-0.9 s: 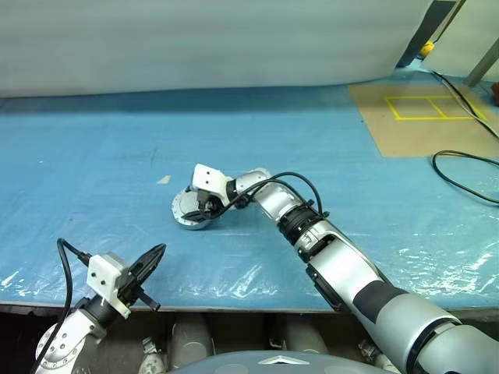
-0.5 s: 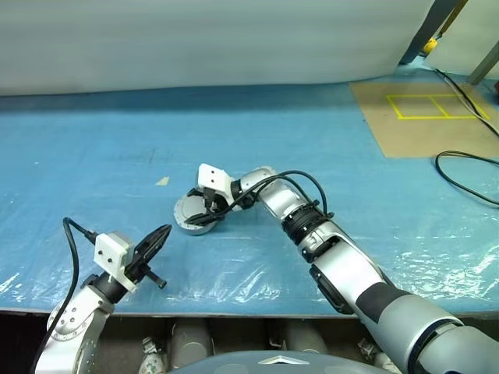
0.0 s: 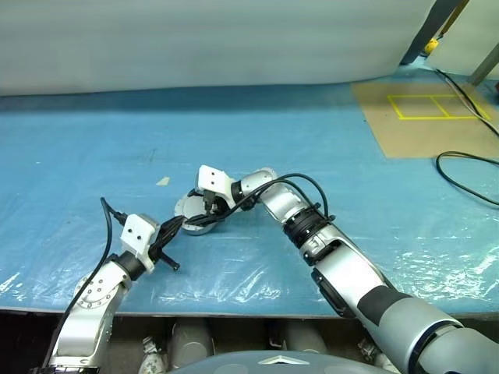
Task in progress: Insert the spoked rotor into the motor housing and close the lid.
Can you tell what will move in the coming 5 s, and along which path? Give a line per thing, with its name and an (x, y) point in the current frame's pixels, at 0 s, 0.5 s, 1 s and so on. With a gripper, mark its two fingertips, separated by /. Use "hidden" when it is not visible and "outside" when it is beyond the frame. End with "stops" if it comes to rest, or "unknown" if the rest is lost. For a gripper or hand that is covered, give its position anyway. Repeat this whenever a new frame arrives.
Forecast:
round silver motor housing with lid: (196, 213) (198, 213) (199, 213) (199, 213) (198, 215) (194, 214) (188, 200) (183, 181) (177, 161) (174, 165) (168, 162)
left gripper: (181, 216)/(184, 217) (181, 214)/(185, 216) (181, 213)/(184, 215) (181, 213)/(184, 214) (178, 211)/(182, 213) (175, 209)/(179, 211) (173, 192)/(175, 198) (175, 175)/(175, 186) (176, 158)/(175, 173) (177, 155)/(175, 172) (170, 151)/(169, 169)
right gripper: (186, 222)/(189, 194) (187, 227)/(191, 194) (197, 217)/(207, 194) (205, 213)/(216, 204) (203, 210)/(213, 216) (203, 206)/(210, 216) (199, 193)/(205, 203) (197, 176)/(202, 185) (195, 158)/(199, 168) stops

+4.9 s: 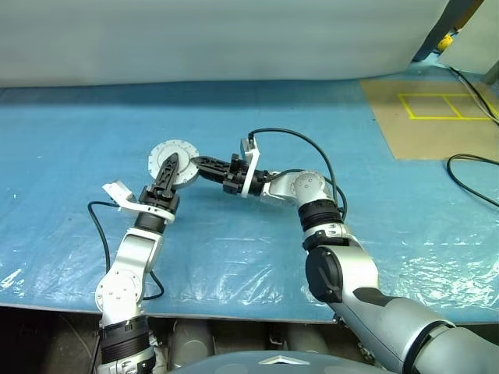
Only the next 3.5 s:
round silver motor housing with lid: (174, 164) (145, 157) (90, 172) (71, 180) (71, 183) (69, 185) (64, 187) (59, 190)
left gripper: (176, 153)/(175, 170) (144, 146)/(146, 164) (88, 159)/(94, 175) (63, 163)/(76, 183) (44, 171)/(53, 197) (54, 173)/(40, 194) (128, 163)/(98, 164) (172, 171)/(143, 157)
right gripper: (190, 160)/(196, 170) (196, 148)/(203, 166) (192, 148)/(201, 164) (191, 147)/(200, 162) (188, 155)/(199, 165) (190, 165)/(206, 163) (209, 169)/(228, 154) (226, 176)/(244, 157)

